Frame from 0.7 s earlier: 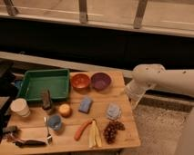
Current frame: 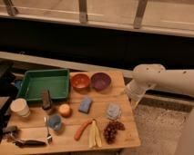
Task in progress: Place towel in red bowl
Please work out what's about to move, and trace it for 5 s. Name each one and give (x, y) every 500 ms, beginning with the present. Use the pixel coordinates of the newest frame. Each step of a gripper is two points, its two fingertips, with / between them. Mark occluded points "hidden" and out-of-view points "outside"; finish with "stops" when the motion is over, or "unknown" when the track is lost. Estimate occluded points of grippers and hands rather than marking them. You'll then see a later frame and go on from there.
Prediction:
light blue towel: (113, 111) (113, 111) (113, 111) (113, 111) (113, 112) (113, 112) (112, 111) (110, 110) (101, 97) (85, 81) (69, 73)
robot's right gripper: (121, 95)/(135, 107) (121, 95)/(135, 107) (121, 95)/(135, 107) (119, 96)/(134, 108) (113, 104)/(126, 115) (109, 107)/(121, 118) (111, 111)/(116, 116) (111, 109)/(112, 109) (103, 94)/(104, 94) (87, 78)/(88, 79) (69, 66)/(70, 66)

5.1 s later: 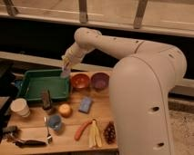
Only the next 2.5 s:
light blue towel: (65, 72) (71, 74) (74, 77) (77, 79) stops
robot's right gripper: (68, 65)/(69, 66) (74, 68)/(75, 69) (76, 70)/(81, 74) (76, 70)/(82, 75) (74, 69)/(84, 77) (72, 67)/(86, 78)

